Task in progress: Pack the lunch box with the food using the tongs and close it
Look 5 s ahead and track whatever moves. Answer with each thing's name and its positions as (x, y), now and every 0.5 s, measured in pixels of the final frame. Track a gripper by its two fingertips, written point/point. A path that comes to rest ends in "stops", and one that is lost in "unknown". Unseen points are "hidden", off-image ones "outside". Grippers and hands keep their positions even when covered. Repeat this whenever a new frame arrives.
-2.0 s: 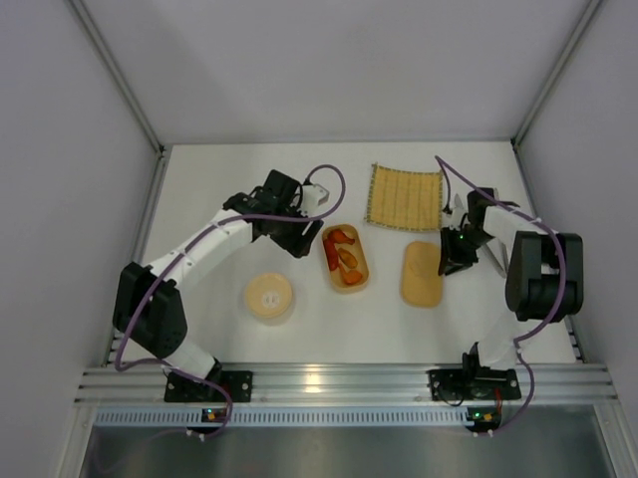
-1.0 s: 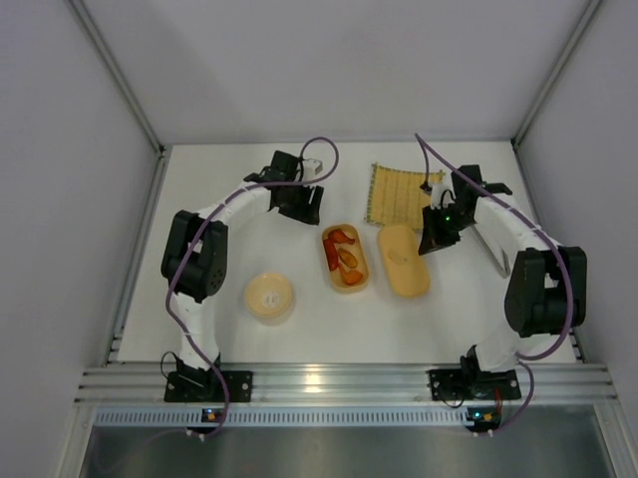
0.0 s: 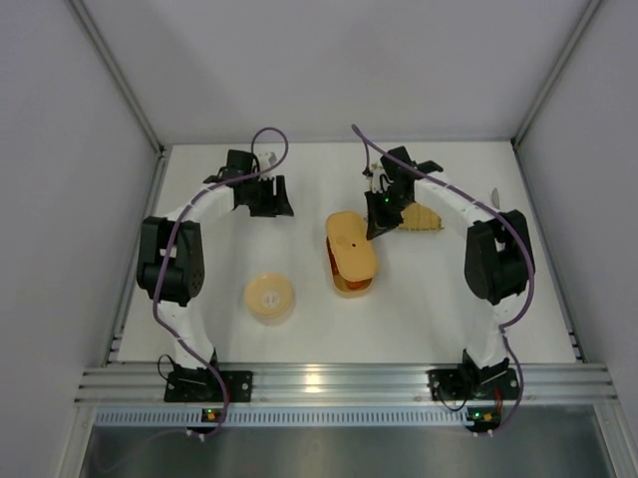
robot's left gripper: (276, 215)/(294, 214) (277, 214)/(295, 213) (276, 214)/(294, 212) (276, 216)/(294, 214) (274, 215)/(292, 213) (274, 215)/(292, 213) (275, 217)/(292, 216) (285, 210)/(298, 215) (323, 236)/(330, 252) (335, 244)/(341, 265) (338, 244)/(343, 267)
robot's right gripper: (368, 238)/(369, 238) (367, 243)/(367, 243) (365, 246)/(366, 246) (366, 246)/(367, 246) (366, 247)/(367, 247) (366, 249)/(366, 249) (359, 250)/(371, 249) (350, 238)/(372, 237) (398, 206)/(422, 218) (396, 205)/(418, 217) (396, 208)/(417, 221)

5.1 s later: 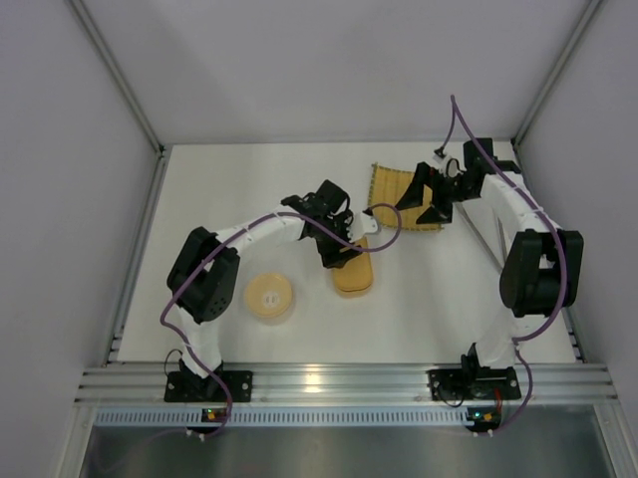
robot's left gripper: (337, 245)/(342, 267) (337, 232)/(345, 255) (338, 223)/(349, 244) (329, 221)/(341, 240) (328, 222)/(340, 241) (331, 224)/(343, 243) (336, 228)/(348, 246) (341, 218)/(350, 230) (343, 228)/(348, 235) (342, 231)/(347, 238) (340, 240)/(348, 251)
robot's right gripper: (396, 209)/(417, 221) (398, 212)/(413, 220) (371, 225)/(377, 227) (362, 221)/(367, 222) (359, 226)/(361, 226) stops

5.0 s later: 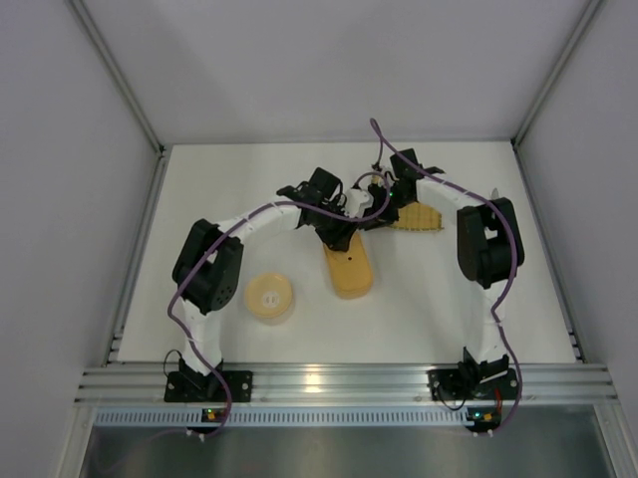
robot's left gripper: (340, 240)/(347, 250) (339, 239)/(349, 257) (344, 246)/(353, 265) (343, 250)/(352, 270) (345, 250)/(353, 271) (345, 251)/(353, 271) (339, 252)/(348, 270) (326, 253)/(329, 258) (328, 264)/(330, 268) (332, 264)/(335, 268) (336, 264)/(338, 268)
robot's right gripper: (360, 228)/(365, 229) (366, 224)/(371, 225) (373, 213)/(380, 216) (374, 229)/(386, 232) (374, 246)/(386, 249) (366, 256)/(376, 258) (357, 266)/(369, 266) stops

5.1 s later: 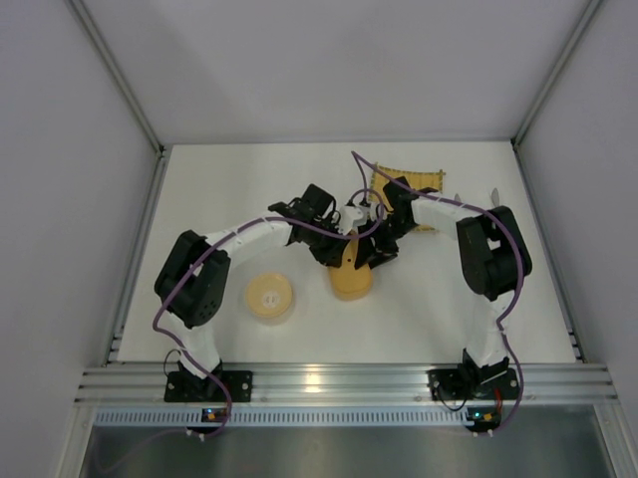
orange oblong lunch box lid: (348, 262) (348, 262) (348, 262) (348, 262) (348, 262) (348, 262) (348, 262) (347, 264) (341, 275) (347, 289) (350, 295)
orange lunch box with food: (348, 264) (348, 264) (348, 264) (348, 264) (348, 264) (348, 264) (348, 264) (347, 266) (341, 277) (347, 291) (350, 297)
robot's left gripper: (338, 262)/(341, 265) (342, 259)/(344, 262) (344, 258)/(346, 261) (351, 260)/(353, 263) (349, 260)/(351, 266) (305, 210)/(323, 230) (274, 224)/(295, 241) (310, 206)/(327, 220) (332, 220)/(344, 230) (324, 246)/(333, 256) (306, 234)/(318, 246)
robot's right gripper: (356, 268)/(367, 268) (356, 268)/(367, 269) (356, 268)/(367, 269) (356, 268)/(367, 269) (356, 269)/(367, 269) (353, 251)/(372, 251) (360, 232)/(374, 231) (360, 250)/(370, 251) (356, 264)/(364, 268) (355, 270)/(363, 274) (354, 274)/(363, 277)

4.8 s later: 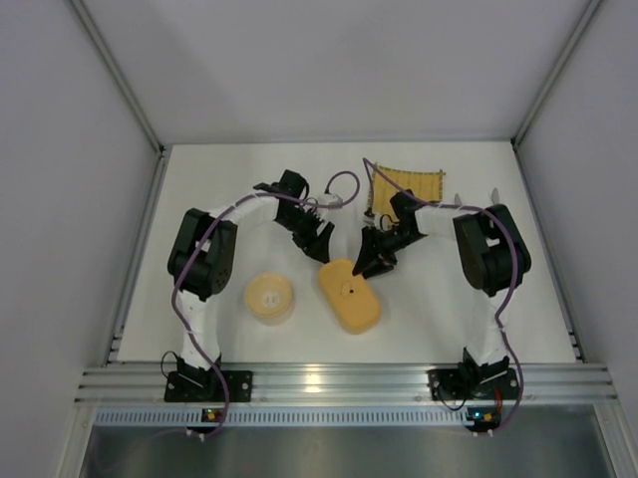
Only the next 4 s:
orange oblong lunch box lid: (350, 295) (350, 295) (350, 295) (350, 295) (340, 302) (335, 304) stops
orange lunch box with food: (350, 297) (350, 297) (350, 297) (350, 297) (340, 304) (335, 306) stops
robot's left gripper: (319, 251)/(329, 262) (274, 209)/(288, 223) (240, 254)/(251, 267) (234, 279)/(242, 293) (240, 288)/(247, 300) (245, 291)/(251, 302) (233, 259)/(246, 274) (208, 203)/(238, 215) (190, 226)/(225, 230)
robot's right gripper: (353, 274)/(361, 278) (365, 271)/(374, 274) (389, 270)/(391, 270) (380, 299)/(380, 299) (363, 307)/(363, 307) (356, 305)/(357, 305) (370, 286)/(370, 286) (407, 216)/(433, 209) (426, 227)/(458, 222)

